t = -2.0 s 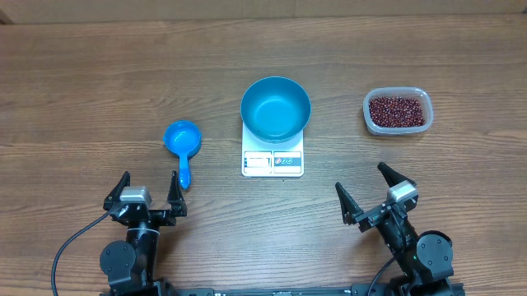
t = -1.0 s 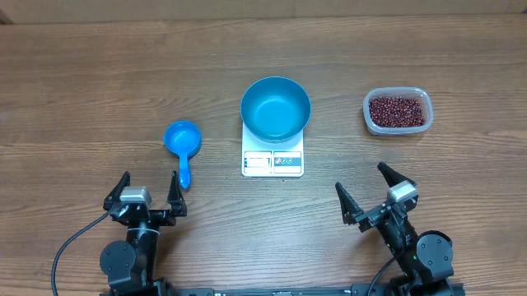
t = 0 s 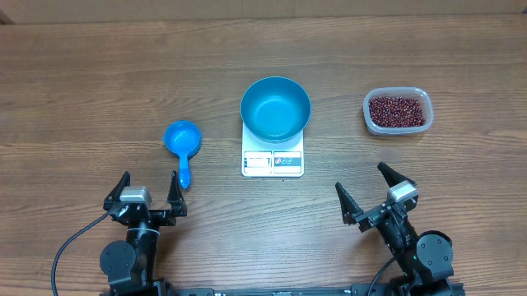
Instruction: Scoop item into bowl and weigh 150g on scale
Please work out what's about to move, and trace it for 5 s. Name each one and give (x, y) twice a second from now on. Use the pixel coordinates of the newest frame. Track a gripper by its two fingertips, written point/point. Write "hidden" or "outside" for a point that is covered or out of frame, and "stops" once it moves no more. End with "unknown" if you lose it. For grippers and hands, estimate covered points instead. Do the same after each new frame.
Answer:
robot's left gripper: (130, 173)/(175, 173) (130, 173)/(175, 173) (156, 173)/(196, 181) (119, 191)/(169, 191) (104, 193)/(153, 177) (116, 187)/(158, 168) (134, 162)/(175, 150) (144, 142)/(187, 139) (144, 142)/(188, 139) (154, 149)/(195, 146) (166, 158)/(200, 156)

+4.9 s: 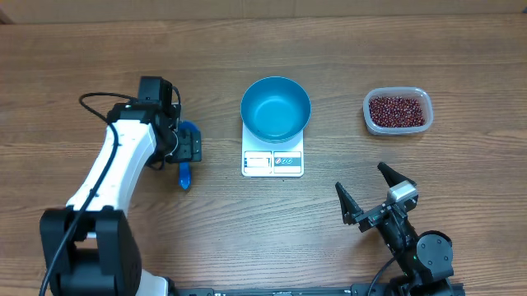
blue measuring scoop: (183, 146) (183, 146) (183, 146) (185, 144) (185, 143) (185, 144) (183, 132) (184, 117) (222, 118) (271, 129) (290, 135)
robot's left gripper: (163, 157)/(197, 154) (172, 158)/(203, 157) (172, 156)/(199, 155) (178, 155)/(194, 154) (181, 157)/(190, 157) (184, 157)/(189, 156) (185, 152)/(190, 151) (184, 125)/(189, 122) (232, 137)/(236, 133) (283, 152)/(287, 148) (303, 149)/(307, 145)
robot's right gripper: (339, 184)/(378, 164) (339, 184)/(378, 164) (339, 184)/(378, 164) (339, 184)/(378, 164) (339, 184)/(378, 164) (339, 184)/(378, 164) (339, 184)/(378, 164) (342, 181)/(382, 164) (327, 198)/(352, 176) (333, 193)/(338, 189) (333, 193)/(339, 187)

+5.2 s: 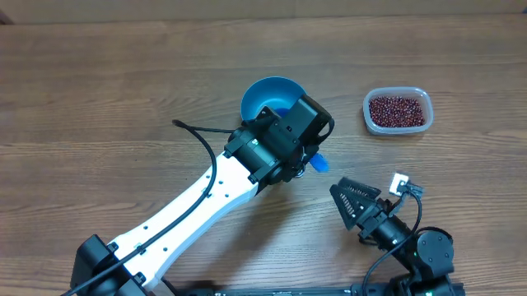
blue measuring scoop: (291, 134) (291, 134) (291, 134) (291, 134) (290, 136) (290, 136) (290, 136) (289, 139) (291, 139) (336, 142) (362, 151)
robot's left gripper: (302, 148)/(306, 144) (302, 148)/(306, 144) (300, 148)/(304, 143) (300, 148)/(303, 144) (299, 149)/(303, 145) (300, 149)/(303, 144) (301, 149)/(304, 145) (295, 165)/(320, 136) (252, 152)/(296, 135) (200, 173)/(251, 167) (233, 172)/(250, 172)
robot's right gripper: (332, 187)/(341, 181) (319, 162)/(332, 160) (306, 155)/(314, 152) (305, 157)/(311, 154) (305, 158)/(310, 156) (304, 160)/(309, 159) (306, 158)/(307, 158) (307, 162)/(307, 162) (315, 162)/(315, 162) (366, 171)/(366, 171) (376, 179)/(376, 179)

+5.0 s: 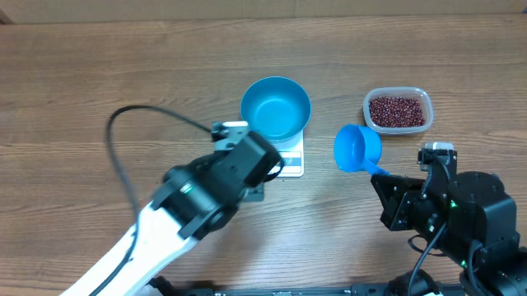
blue measuring scoop: (362, 151) (386, 136) (410, 120) (411, 113) (409, 112) (409, 111) (409, 111) (409, 111) (408, 114) (407, 119) (406, 124)
robot's left gripper: (233, 172)/(250, 172) (273, 156)/(274, 156) (287, 151)/(287, 151) (283, 153)/(283, 153) (280, 158)/(281, 158) (283, 162)/(283, 162) (279, 160)/(279, 160) (279, 158)/(279, 158) (278, 159)/(278, 159) (281, 141)/(282, 141) (247, 156)/(247, 156)
robot's right gripper: (376, 179)/(376, 179) (392, 168)/(392, 168) (414, 143)/(414, 143) (417, 134)/(417, 134) (416, 133)/(416, 133) (416, 132)/(416, 132) (416, 132)/(416, 132) (416, 132)/(416, 132) (416, 132)/(416, 132) (416, 134)/(416, 134) (414, 142)/(414, 142)

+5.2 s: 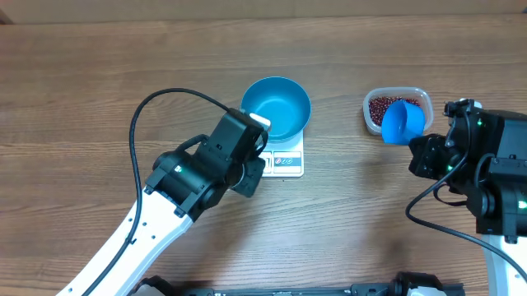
blue measuring scoop: (405, 126) (405, 127) (405, 128) (420, 113) (447, 102) (422, 108) (414, 110) (409, 112) (406, 112) (403, 111) (398, 111)
robot's left gripper: (248, 162)/(248, 162) (222, 167)/(263, 185) stops
robot's right gripper: (414, 144)/(414, 144) (413, 145)/(414, 145) (413, 145)/(413, 145) (426, 134)/(426, 134) (444, 116)/(444, 116) (424, 107)/(425, 107) (413, 107)/(413, 107) (409, 112)/(409, 112) (406, 113)/(406, 113) (396, 117)/(396, 117) (385, 121)/(385, 121)

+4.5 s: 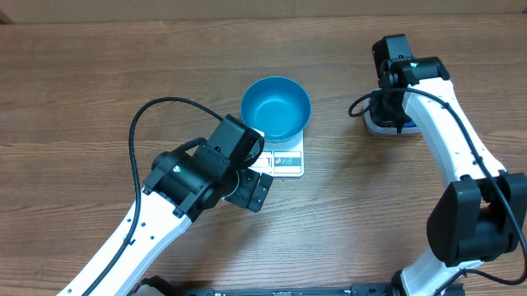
robot's right gripper: (396, 117)/(396, 117) (385, 121)/(385, 121) (377, 120)/(377, 120) (384, 118)/(384, 118) (382, 117)/(383, 117) (383, 116)/(383, 116) (394, 117)/(394, 117) (396, 119)/(396, 119) (408, 122)/(408, 122) (420, 122)/(420, 123) (424, 119)/(424, 119)

